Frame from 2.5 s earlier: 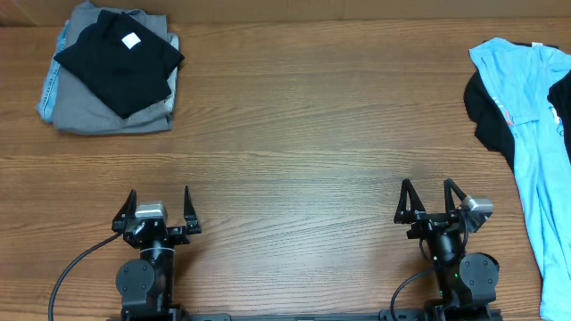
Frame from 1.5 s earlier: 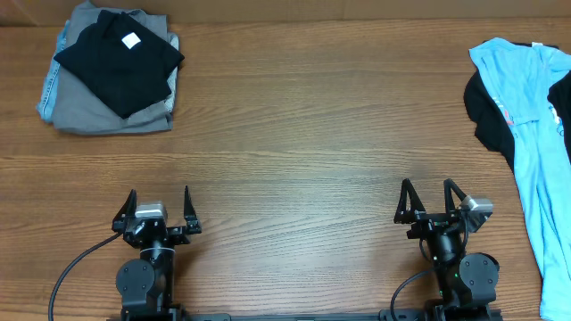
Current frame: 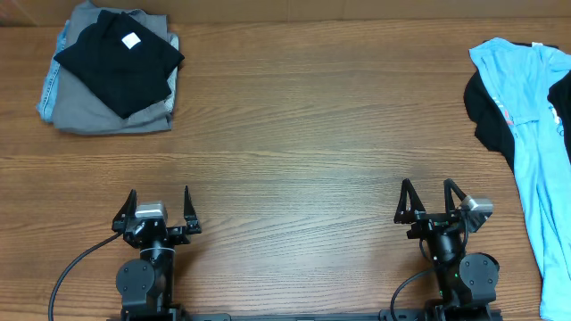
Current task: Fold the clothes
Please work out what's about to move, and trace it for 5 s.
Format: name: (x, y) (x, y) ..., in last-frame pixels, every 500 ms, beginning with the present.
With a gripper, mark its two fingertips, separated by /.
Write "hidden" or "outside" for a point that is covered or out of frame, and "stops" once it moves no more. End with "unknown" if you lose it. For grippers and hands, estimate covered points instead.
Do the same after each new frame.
robot's right gripper: (405, 182)/(446, 182) (385, 195)/(399, 186) (398, 190)/(416, 179) (442, 86)/(489, 102) (489, 54)/(534, 74) (492, 73)/(529, 85) (496, 92)/(523, 101) (508, 96)/(521, 101) (514, 89)/(520, 92) (507, 95)/(519, 99) (513, 98)/(514, 99)

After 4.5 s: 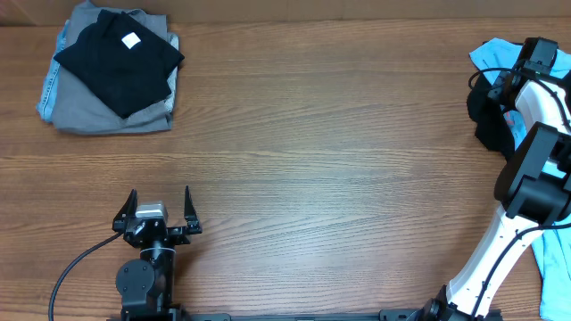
light blue t-shirt: (542, 147) (542, 147) (539, 146) (535, 145) (432, 132) (341, 125) (327, 124) stops
robot's left gripper: (137, 192)/(186, 188) (137, 192)/(186, 188) (137, 192)/(186, 188) (137, 192)/(186, 188) (137, 192)/(186, 188) (137, 192)/(186, 188) (137, 192)/(186, 188) (137, 192)/(186, 188) (137, 192)/(186, 188) (142, 185)/(192, 185) (167, 173)/(216, 190)
robot's right gripper: (507, 95)/(519, 99) (513, 98)/(514, 99) (515, 98)/(515, 98) (527, 57)/(527, 57) (360, 49)/(361, 49) (233, 109)/(265, 107) (313, 97)/(351, 108) (380, 107)/(417, 124) (395, 124)/(427, 148) (386, 122)/(415, 147) (384, 121)/(412, 147)

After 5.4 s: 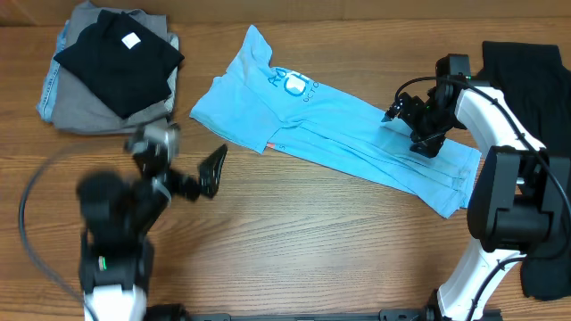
light blue t-shirt: (327, 124) (327, 124) (327, 124) (327, 124) (327, 124) (327, 124) (327, 124) (312, 130) (308, 133) stops
robot's left gripper: (179, 128)/(223, 146) (226, 126)/(256, 125) (233, 119)/(275, 126) (237, 136)/(274, 149) (235, 138)/(270, 151) (246, 141)/(257, 146) (250, 143)/(251, 143) (218, 142)/(218, 142) (208, 142)/(208, 142) stops
robot's right gripper: (384, 122)/(412, 148) (383, 125)/(412, 149) (383, 125)/(412, 149) (383, 125)/(412, 149) (383, 124)/(412, 148) (383, 123)/(412, 147) (394, 139)/(426, 166) (406, 150)/(440, 179) (386, 161)/(415, 191) (400, 153)/(427, 184) (387, 161)/(410, 189)

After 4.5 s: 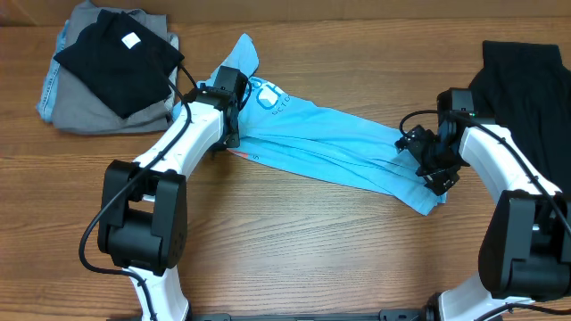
robot's right gripper: (400, 153)/(427, 184) (387, 161)/(410, 189) (388, 154)/(408, 180) (387, 151)/(407, 176) (368, 147)/(390, 173) (368, 150)/(388, 175) (370, 150)/(391, 173) (377, 153)/(393, 170) (385, 160)/(396, 172) (393, 163)/(401, 172) (399, 167)/(399, 168)

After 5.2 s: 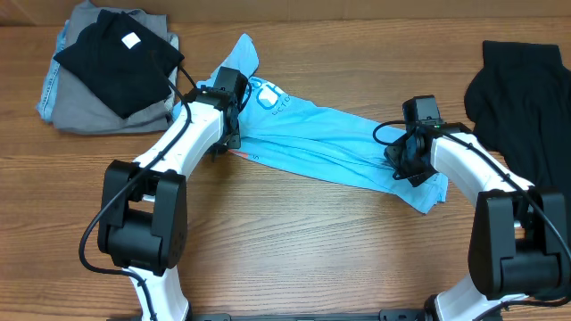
light blue t-shirt: (308, 135) (309, 140) (307, 146) (306, 156) (314, 175) (322, 177) (328, 150) (326, 139) (310, 152) (304, 157) (304, 157)
robot's left gripper: (210, 145)/(210, 145) (200, 124)/(200, 123) (190, 119)/(190, 119) (122, 92)/(122, 92) (92, 96)/(92, 96) (71, 112)/(71, 112) (116, 50)/(116, 50) outside (171, 38)/(214, 41) (226, 70)/(270, 87) (211, 91)/(266, 101)
robot's right gripper: (399, 168)/(399, 168) (413, 164)/(413, 164) (433, 162)/(433, 162) (489, 145)/(489, 145) outside outside outside (473, 43)/(477, 48) (485, 81)/(504, 104) (444, 88)/(478, 117) (424, 95)/(454, 123)

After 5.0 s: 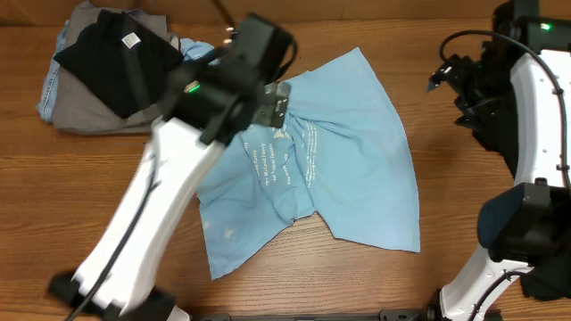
robot's left gripper: (211, 91)/(266, 101) (186, 139)/(244, 141) (193, 189)/(245, 191) (201, 248)/(248, 245) (193, 263)/(237, 251) (199, 272)/(236, 259) (203, 272)/(235, 261) (197, 263)/(231, 244) (209, 251)/(219, 246) (215, 248)/(216, 248) (219, 246)/(220, 246)
robot's right gripper: (424, 95)/(454, 123) (419, 106)/(460, 136) (455, 108)/(495, 142) (461, 110)/(505, 140) (461, 107)/(505, 136) (461, 111)/(505, 140) (461, 111)/(504, 142) (461, 108)/(502, 140) (460, 108)/(501, 140) (471, 125)/(514, 163) (436, 194)/(468, 234)

